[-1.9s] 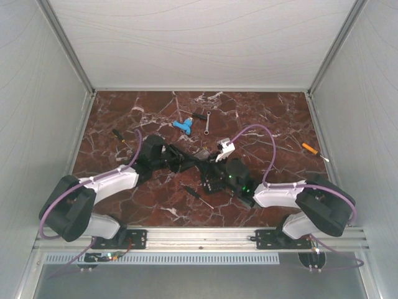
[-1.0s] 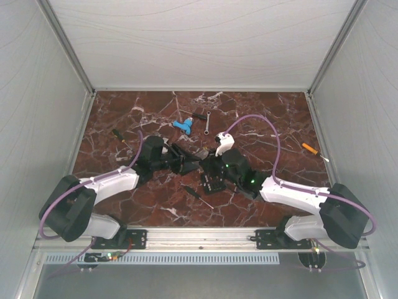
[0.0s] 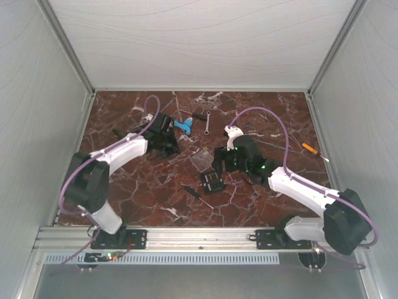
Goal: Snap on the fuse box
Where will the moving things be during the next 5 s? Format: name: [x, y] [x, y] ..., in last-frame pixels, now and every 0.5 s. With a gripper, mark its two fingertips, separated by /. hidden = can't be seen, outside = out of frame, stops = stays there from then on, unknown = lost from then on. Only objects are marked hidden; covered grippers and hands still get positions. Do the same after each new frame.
robot's left gripper: [170, 156]/[179, 152] [166, 149]/[172, 148] [170, 149]/[173, 148] [171, 164]/[175, 164] [163, 165]/[173, 164] [163, 166]/[171, 165] [164, 168]/[170, 168] [165, 169]/[170, 169] [166, 169]/[170, 169] [174, 168]/[177, 167] [189, 161]/[191, 159]
robot's right gripper: [212, 165]/[226, 160] [211, 165]/[228, 159] [211, 166]/[228, 160] [211, 168]/[228, 161] [211, 169]/[228, 162] [211, 169]/[228, 162] [211, 169]/[228, 162] [211, 169]/[228, 162] [211, 169]/[228, 162] [206, 169]/[222, 162] [197, 166]/[210, 159]

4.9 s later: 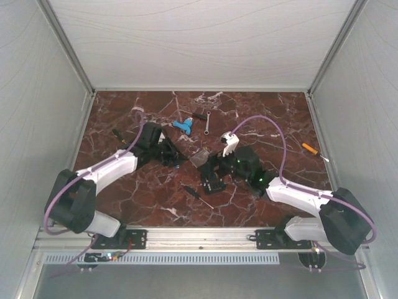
robot's left gripper: [185, 161]/[187, 159] [199, 163]/[200, 160] [202, 160]/[203, 157] [202, 162]/[203, 157] [197, 171]/[202, 161] [195, 185]/[201, 179] [197, 189]/[203, 184] [200, 193]/[206, 189] [202, 193]/[206, 190] stops
robot's right gripper: [198, 168]/[212, 160] [197, 163]/[206, 158] [200, 159]/[203, 157] [202, 159]/[203, 158] [207, 163]/[208, 163] [213, 171]/[214, 171] [213, 182]/[214, 181] [212, 184]/[213, 183] stops

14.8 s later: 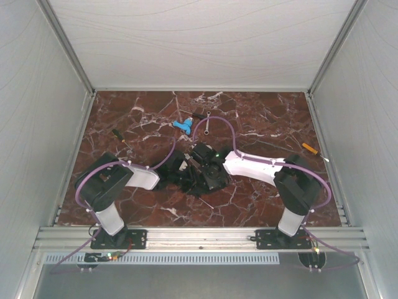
robot's left gripper: [206, 192]/[208, 190] [202, 190]/[206, 187] [185, 172]/[195, 167] [174, 161]/[182, 160] [175, 161]/[183, 161] [175, 169]/[183, 169] [177, 170]/[187, 169] [179, 167]/[190, 166] [176, 158]/[184, 159] [176, 164]/[182, 165] [176, 167]/[181, 168]
robot's right gripper: [214, 188]/[215, 187] [211, 185]/[215, 183] [220, 171]/[238, 166] [222, 166]/[242, 162] [220, 167]/[240, 163] stops

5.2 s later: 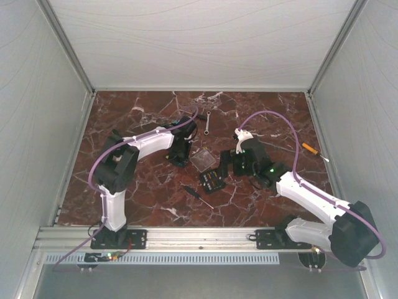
robot's left gripper: [177, 166]/[183, 167] [176, 164]/[184, 166] [179, 167]/[186, 168] [180, 170]/[188, 171] [180, 167]/[188, 167] [181, 167]/[187, 167] [181, 167]/[187, 167] [183, 167]/[188, 167] [183, 166]/[186, 166] [185, 165]/[188, 164] [193, 164]/[195, 162]
robot's right gripper: [218, 169]/[238, 164] [218, 169]/[238, 164] [218, 169]/[238, 164] [218, 169]/[238, 164] [218, 169]/[238, 164] [218, 169]/[238, 164] [218, 169]/[238, 164] [218, 169]/[238, 164] [218, 170]/[237, 165] [206, 173]/[224, 166] [198, 172]/[212, 166]

